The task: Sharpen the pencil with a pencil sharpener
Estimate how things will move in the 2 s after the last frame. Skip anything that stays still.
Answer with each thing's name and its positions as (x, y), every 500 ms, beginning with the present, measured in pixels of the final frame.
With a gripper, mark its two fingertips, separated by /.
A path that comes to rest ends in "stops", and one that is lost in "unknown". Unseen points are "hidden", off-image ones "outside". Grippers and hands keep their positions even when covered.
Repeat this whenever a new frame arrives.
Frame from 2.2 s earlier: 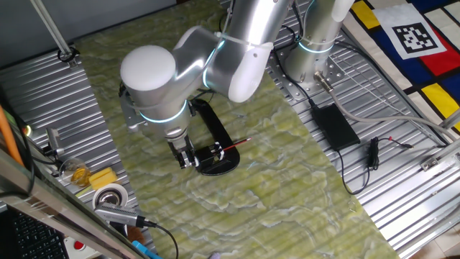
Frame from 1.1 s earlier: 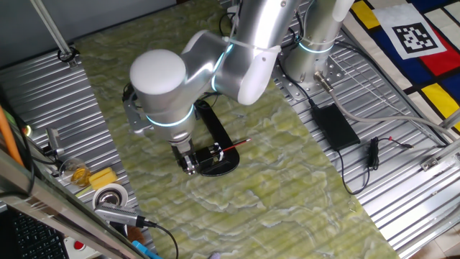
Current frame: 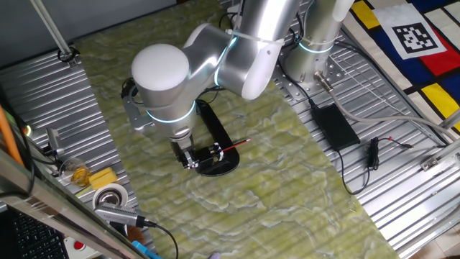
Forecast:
gripper: (189, 167)/(184, 157) (189, 167)/(184, 157) (189, 167)/(184, 157) (182, 149)/(180, 144) (179, 145)/(179, 145)

